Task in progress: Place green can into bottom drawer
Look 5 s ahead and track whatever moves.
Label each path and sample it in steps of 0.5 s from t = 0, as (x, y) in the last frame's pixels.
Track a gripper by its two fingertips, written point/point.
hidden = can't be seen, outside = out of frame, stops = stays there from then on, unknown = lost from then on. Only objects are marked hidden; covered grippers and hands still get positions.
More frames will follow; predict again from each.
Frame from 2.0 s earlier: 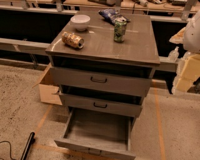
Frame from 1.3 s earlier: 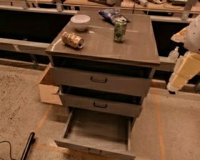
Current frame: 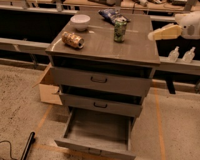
robot gripper: (149, 37)/(176, 16) (141, 31)/(165, 12) (132, 25)/(155, 7) (125, 23)/(148, 6) (120, 30)/(144, 13) (115, 36)/(138, 21) (111, 41)/(133, 26) (110, 39)/(131, 24) (111, 36)/(130, 22) (115, 32)/(123, 25) (114, 31)/(120, 26)

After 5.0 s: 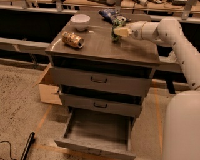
green soda can: (118, 29) (114, 25) (111, 25) (106, 29) (98, 34) (87, 47) (78, 63) (77, 78) (76, 86) (75, 95) (76, 111)
robot gripper: (114, 31)/(120, 26) (110, 28)/(117, 24) (108, 29)/(114, 24) (104, 32)/(110, 27) (96, 38)/(102, 32) (84, 52)/(91, 46) (76, 69)/(82, 61) (74, 83)/(81, 74) (73, 91)/(79, 82) (72, 99)/(79, 90) (73, 116)/(79, 107)

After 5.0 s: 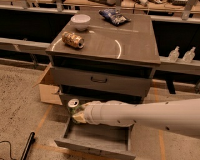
green soda can: (76, 111) (77, 117) (79, 122) (82, 122) (84, 121) (86, 122) (84, 125) (85, 126) (86, 126) stops
robot gripper: (73, 116)/(79, 107) (75, 123)/(81, 113) (76, 129)/(83, 120) (79, 128)/(86, 119) (82, 126)/(88, 119) (83, 127)/(89, 120) (82, 130)/(88, 123) (83, 131)/(89, 123) (84, 131)/(90, 124) (85, 131)/(91, 124) (85, 131)/(91, 123)

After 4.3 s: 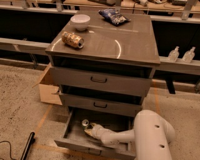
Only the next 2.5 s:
green soda can: (86, 126) (87, 126) (88, 126) (90, 127) stops
robot gripper: (85, 131)/(90, 124) (85, 131)/(91, 123) (85, 131)/(92, 123) (85, 133)/(95, 122) (87, 137)/(100, 122) (93, 139)/(106, 124)

